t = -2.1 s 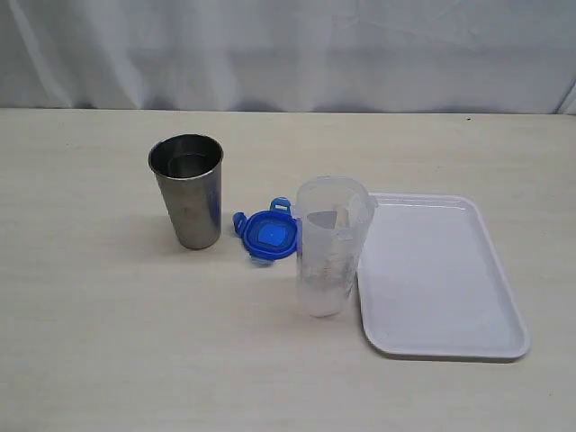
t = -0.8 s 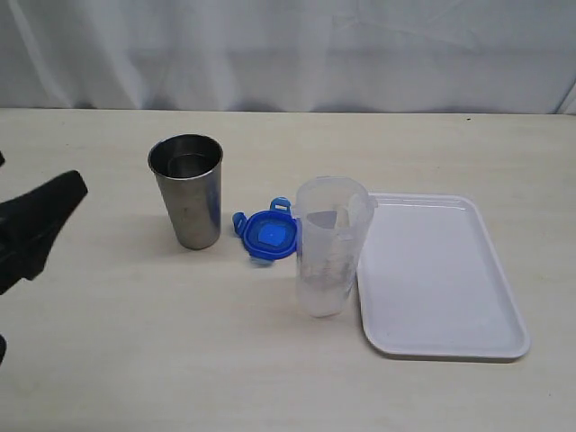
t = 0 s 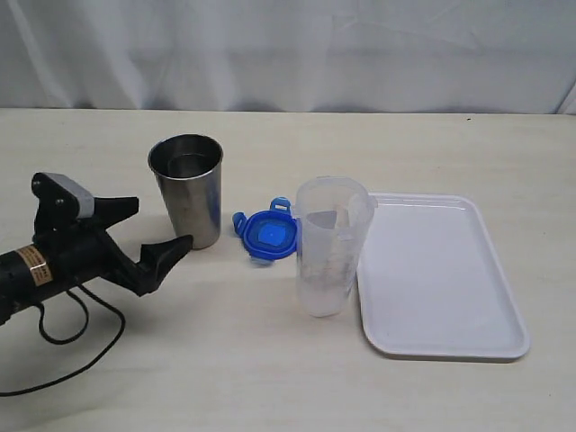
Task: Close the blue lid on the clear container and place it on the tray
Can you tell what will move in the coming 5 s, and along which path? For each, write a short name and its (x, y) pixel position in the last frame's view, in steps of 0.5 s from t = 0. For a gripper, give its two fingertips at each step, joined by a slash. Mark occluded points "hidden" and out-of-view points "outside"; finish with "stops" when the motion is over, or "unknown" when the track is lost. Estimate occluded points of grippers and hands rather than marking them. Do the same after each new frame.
stainless steel cup: (188, 190) (188, 190) (188, 190) (196, 183) (216, 167) (236, 150) (254, 138) (263, 134) (261, 130) (261, 125) (270, 129)
robot's left gripper: (137, 206)/(187, 243) (176, 170)/(223, 209) (179, 162)/(228, 197) (191, 168)/(227, 197) (201, 167)/(234, 198) (216, 106)/(255, 143) (262, 111)/(303, 154) (260, 108)/(300, 153) (260, 107)/(300, 154) (261, 88)/(305, 124) (276, 99)/(315, 146)

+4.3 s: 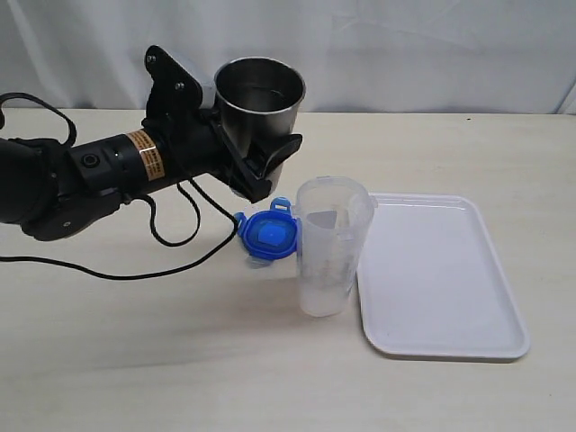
stainless steel cup: (257, 124) (266, 127) (275, 130) (296, 144) (293, 140) (291, 138) (290, 139) (289, 141) (289, 142) stops
robot's left gripper: (257, 97)/(300, 137) (270, 95)/(311, 136) (278, 100)/(315, 149) (296, 113)/(325, 173) (292, 109)/(323, 167) (284, 106)/(314, 165) (285, 104)/(313, 165) (286, 103)/(311, 166) (287, 102)/(309, 167) (288, 105)/(305, 170) (287, 107)/(302, 173)

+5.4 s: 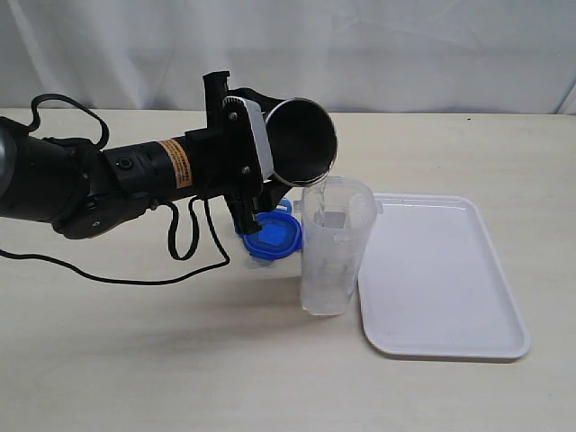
stainless steel cup: (287, 148) (287, 146) (287, 145) (287, 149) (287, 148) (209, 119) (158, 98) (148, 100) (154, 107) (164, 109) (172, 110)
robot's left gripper: (288, 106)/(301, 173) (287, 107)/(302, 173) (286, 107)/(303, 173) (289, 106)/(300, 173) (289, 105)/(301, 172) (235, 89)/(281, 128) (137, 72)/(182, 83) (141, 89)/(182, 96) (148, 90)/(188, 100) (161, 93)/(200, 103) (163, 92)/(204, 103)

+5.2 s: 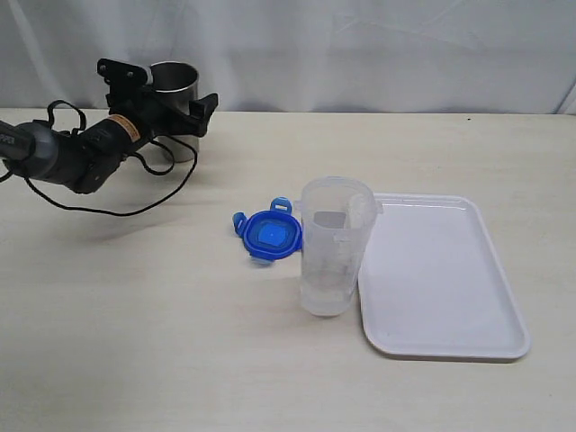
robot's left gripper: (167, 83)/(218, 98) (175, 85)/(223, 108) (172, 94)/(220, 115) (128, 118)/(176, 139) (62, 120)/(121, 143) outside (25, 234)/(105, 232) (116, 227)/(190, 242) (214, 193)/(255, 198) (223, 209)/(252, 212) (223, 229)/(249, 234)

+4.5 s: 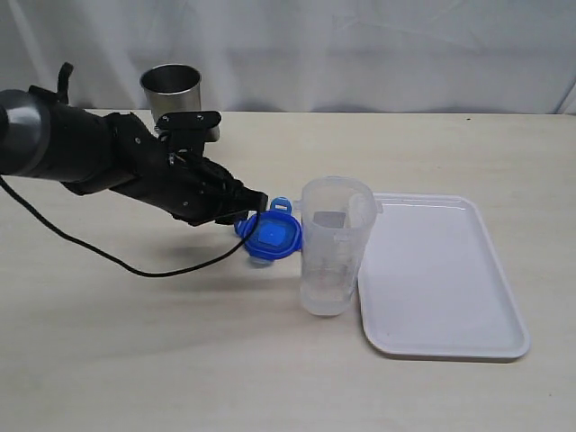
blue lid with tabs: (269, 232) (272, 233) (275, 234) (276, 234) (276, 234) (276, 234) (273, 232) (274, 217) (273, 165) (282, 124) (336, 128)
robot's left gripper: (223, 209)/(252, 212) (223, 229)/(249, 234) (239, 216)/(266, 223) (241, 224)/(268, 231) (239, 217)/(266, 223) (238, 214)/(265, 219) (252, 219)/(254, 219) (263, 182)/(265, 182) (267, 121)/(269, 122) (271, 82)/(273, 83) (344, 90)/(346, 93)

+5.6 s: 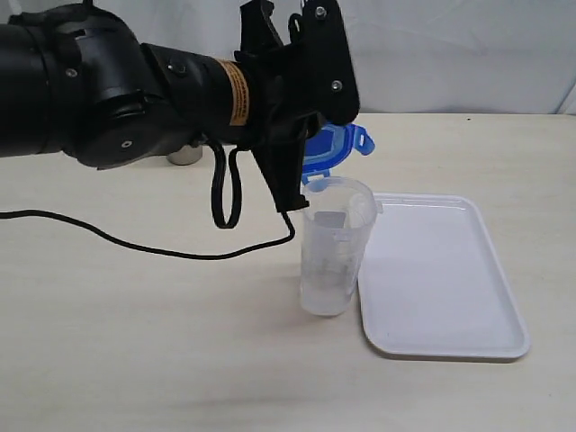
blue lid with tabs: (326, 149) hidden hidden hidden hidden (355, 140) (364, 153) (355, 165) (347, 175) (336, 181) (328, 185)
robot's left gripper: (330, 110)/(331, 113) (228, 16)/(229, 19) (383, 109)/(383, 112) (301, 108)/(301, 111) (346, 108)/(346, 111) (375, 122)/(375, 126) (381, 133)/(381, 136) (381, 164)/(381, 167) (378, 170)/(378, 173) (372, 199)/(372, 202) (371, 225)/(371, 228)

